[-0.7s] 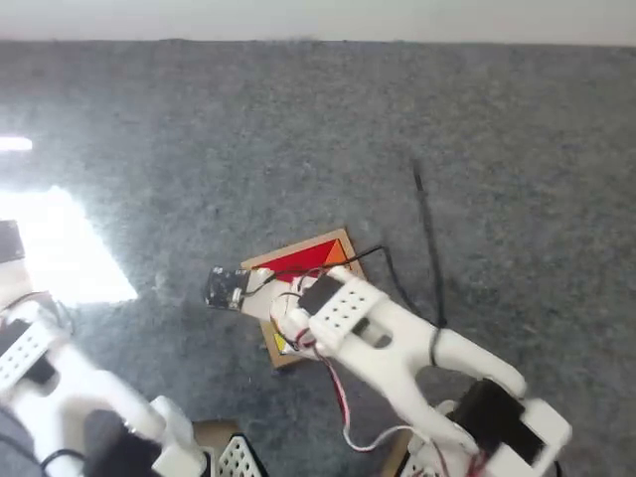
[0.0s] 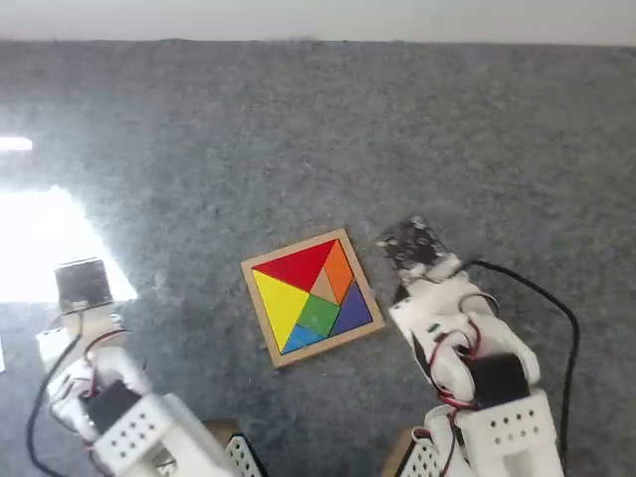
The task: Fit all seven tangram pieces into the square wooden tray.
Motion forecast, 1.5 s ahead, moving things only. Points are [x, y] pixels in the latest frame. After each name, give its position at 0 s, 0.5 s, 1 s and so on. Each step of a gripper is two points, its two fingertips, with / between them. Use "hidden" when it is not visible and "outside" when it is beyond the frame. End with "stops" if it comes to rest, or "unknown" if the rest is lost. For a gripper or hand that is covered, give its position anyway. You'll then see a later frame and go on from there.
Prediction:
left gripper: [93, 340]/[103, 338] [121, 334]/[131, 333] [139, 332]/[149, 333] [139, 332]/[149, 333]
right gripper: [410, 300]/[420, 294] [458, 321]/[468, 318] [473, 326]/[483, 325] [472, 326]/[482, 325]

